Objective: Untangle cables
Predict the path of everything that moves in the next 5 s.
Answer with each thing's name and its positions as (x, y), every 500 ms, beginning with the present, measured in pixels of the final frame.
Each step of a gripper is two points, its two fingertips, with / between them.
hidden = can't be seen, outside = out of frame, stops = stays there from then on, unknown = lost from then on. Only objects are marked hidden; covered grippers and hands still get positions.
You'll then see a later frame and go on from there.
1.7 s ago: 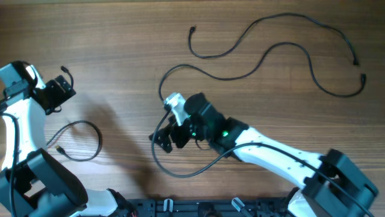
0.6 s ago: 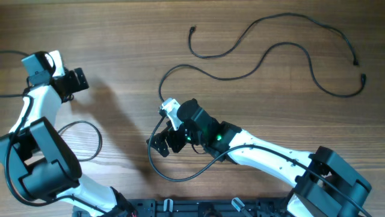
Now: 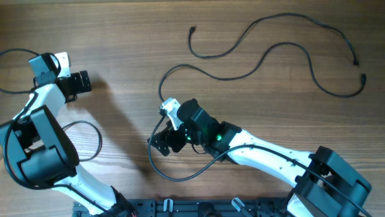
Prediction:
black cable with silver plug: (70, 125) (70, 125) (70, 125) (71, 127) (84, 123) (99, 118) (114, 113) (127, 111) (140, 110) (149, 109) (154, 109)
robot's left gripper: (60, 85)/(87, 80) (64, 87)/(87, 83) (64, 90)/(78, 87) (72, 88)/(72, 88) (78, 74)/(78, 74) (108, 54)/(108, 54) (134, 54)/(134, 54) (174, 63)/(174, 63) (191, 71)/(191, 71) (185, 64)/(184, 71) (168, 58)/(174, 59)
robot's right gripper: (149, 141)/(167, 125) (149, 140)/(166, 125) (150, 140)/(167, 125) (150, 139)/(167, 125) (148, 142)/(167, 125) (142, 128)/(162, 111) (161, 78)/(179, 77) (171, 63)/(185, 64) (186, 53)/(195, 55) (192, 54)/(192, 54) (216, 60)/(216, 60)

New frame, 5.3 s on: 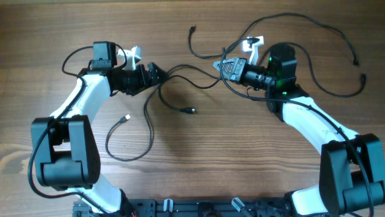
black cable with silver plug: (155, 109) (155, 109) (155, 109) (155, 109) (154, 109) (156, 108) (166, 102) (167, 104) (192, 112) (224, 122) (251, 129)
robot's left gripper: (151, 85)/(167, 77) (123, 104)/(148, 104) (98, 117)/(127, 123) (106, 129)/(124, 138) (104, 125)/(119, 131) (111, 126)/(112, 126) (120, 111)/(120, 111) (94, 108)/(94, 108) (99, 108)/(99, 108) (148, 107)/(148, 107) (164, 116)/(164, 116)
robot's right gripper: (214, 65)/(214, 65) (215, 70)/(215, 70) (216, 73)/(216, 73) (216, 73)/(216, 73) (216, 73)/(216, 73) (216, 73)/(216, 73) (219, 74)/(220, 74) (234, 81)/(234, 81) (280, 93)/(280, 94) (351, 113)/(351, 113) (379, 132)/(379, 132)

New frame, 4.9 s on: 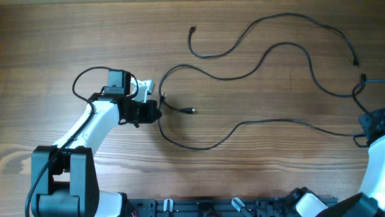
black cable with silver plug: (249, 129) (256, 131) (256, 131) (255, 127) (269, 130) stops
robot's left gripper: (160, 115)/(160, 115) (166, 118)/(166, 118) (164, 120)/(164, 120) (163, 125)/(167, 123) (155, 130)/(177, 116) (151, 101)/(177, 99) (141, 84)/(169, 92) (141, 85)/(169, 93) stops
robot's right gripper: (378, 129)/(378, 129) outside outside (380, 126)/(380, 127) (373, 109)/outside (381, 80)/outside (301, 85)/(332, 85) (270, 91)/(297, 92) (269, 88)/(293, 94) stops

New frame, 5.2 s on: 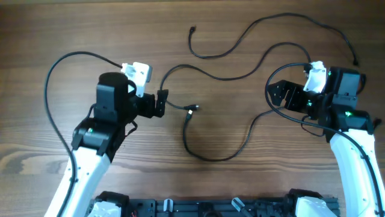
robot's left gripper: (137, 81)/(167, 91) (106, 88)/(138, 91) (101, 110)/(130, 108) (102, 117)/(130, 112) stops
robot's right gripper: (269, 88)/(293, 94) (269, 88)/(293, 94) (269, 87)/(294, 94) (269, 87)/(293, 94) (269, 87)/(294, 94) (273, 70)/(301, 70) (266, 101)/(298, 91) (271, 115)/(303, 110) (282, 110)/(316, 110) stops

